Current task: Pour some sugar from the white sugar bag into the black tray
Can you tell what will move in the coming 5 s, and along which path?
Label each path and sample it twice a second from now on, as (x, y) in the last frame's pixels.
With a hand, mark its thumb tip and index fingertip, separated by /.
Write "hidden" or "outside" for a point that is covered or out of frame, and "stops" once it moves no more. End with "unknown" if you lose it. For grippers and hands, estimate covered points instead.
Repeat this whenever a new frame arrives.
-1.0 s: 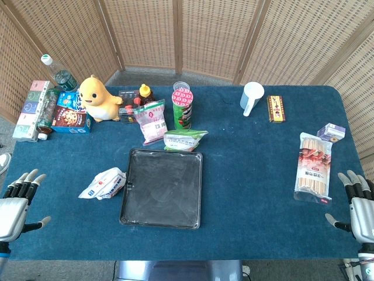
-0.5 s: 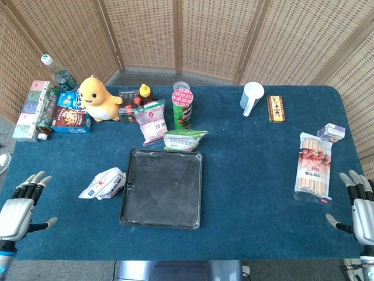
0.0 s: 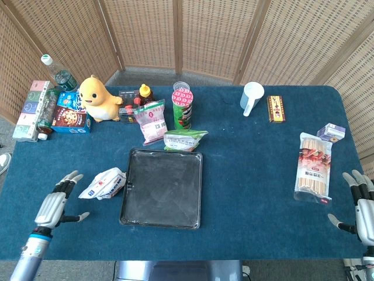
white sugar bag: (105, 184) (105, 184) (106, 181) (104, 182) (107, 181) (120, 181) (130, 177) (132, 175) (130, 175) (126, 174) (122, 172)
left robot hand: (88, 214)/(82, 175) (109, 200)/(102, 165) (114, 194)/(108, 168) (109, 193)/(106, 168) (105, 187)/(109, 165) (113, 182)/(122, 164) (125, 180)/(138, 164) (131, 179)/(146, 167) (131, 180)/(146, 170) (124, 178)/(137, 166) (113, 173)/(121, 157)
right robot hand: (328, 215)/(344, 173) (333, 214)/(349, 173) stops

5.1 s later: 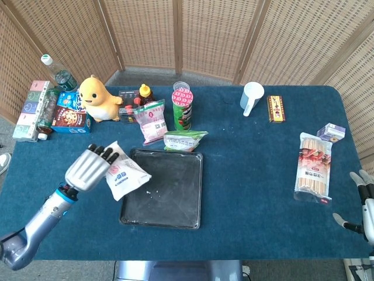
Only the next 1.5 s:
white sugar bag: (122, 172) (102, 172) (110, 174) (117, 183)
left robot hand: (111, 172)/(118, 155) (98, 184)/(95, 159) (102, 186)/(97, 165) (108, 191)/(95, 156)

